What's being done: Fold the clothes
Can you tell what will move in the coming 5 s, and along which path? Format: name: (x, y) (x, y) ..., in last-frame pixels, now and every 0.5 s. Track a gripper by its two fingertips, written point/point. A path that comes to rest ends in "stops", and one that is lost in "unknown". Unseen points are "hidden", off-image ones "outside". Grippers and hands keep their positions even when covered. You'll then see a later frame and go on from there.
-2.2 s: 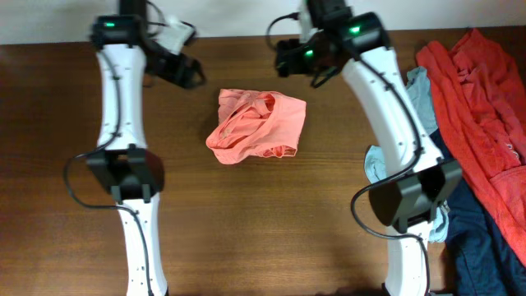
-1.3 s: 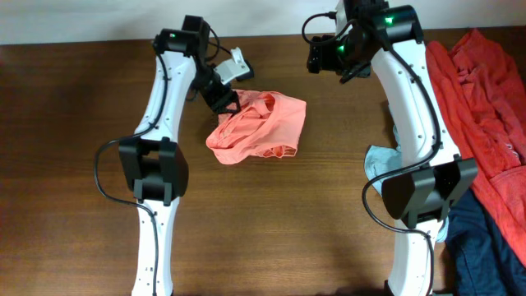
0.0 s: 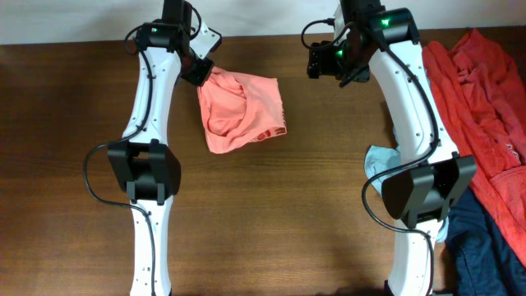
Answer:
pink shirt: (241, 109) (241, 110) (242, 110) (242, 110) (239, 110) (225, 112) (214, 113) stops
robot's left gripper: (197, 73)/(206, 78) (208, 67)/(227, 74) (245, 89)/(262, 97) (242, 98)/(254, 102) (249, 98)/(249, 98) (227, 95)/(227, 95) (192, 111)/(195, 111) (176, 106)/(210, 108) (154, 106)/(180, 102) (185, 119)/(201, 115) (171, 118)/(192, 113)

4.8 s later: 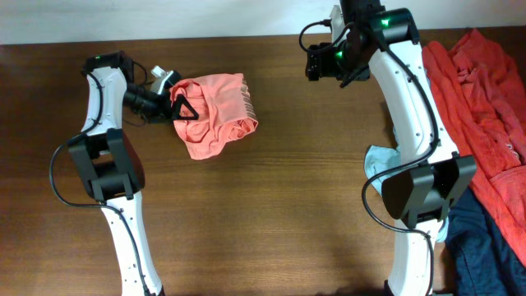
pink shirt: (213, 113) (213, 113) (226, 111) (175, 89) (117, 91) (96, 99) (75, 108) (67, 112) stops
robot's left gripper: (179, 120)/(198, 117) (176, 113)/(200, 107) (215, 111)/(216, 111) (156, 76)/(157, 76) (82, 101)/(83, 99) (54, 126)/(55, 124) (54, 140)/(66, 109) (15, 143)/(41, 114) (54, 69)/(90, 62) (163, 50)/(199, 66) (161, 50)/(198, 68)
robot's right gripper: (306, 72)/(339, 73) (306, 72)/(339, 72) (306, 73)/(339, 74) (306, 73)/(339, 74) (307, 75)/(340, 75) (307, 76)/(339, 75) (306, 76)/(338, 75) (301, 78)/(336, 75) (317, 64)/(358, 47) (321, 74)/(364, 56) (316, 99)/(363, 68)

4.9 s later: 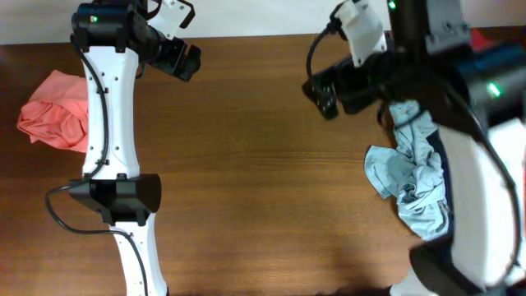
robot's left gripper: (161, 50)/(198, 68) (161, 50)/(198, 68) (160, 50)/(198, 68) (160, 50)/(198, 67) (160, 50)/(198, 67) (160, 50)/(198, 67) (161, 48)/(198, 66) (144, 66)/(191, 94) (150, 159)/(196, 179) (150, 174)/(195, 187) (146, 185)/(190, 193)
robot's right gripper: (306, 88)/(349, 63) (383, 94)/(452, 59) (378, 135)/(436, 116) (359, 174)/(406, 160) (353, 187)/(395, 173) stops

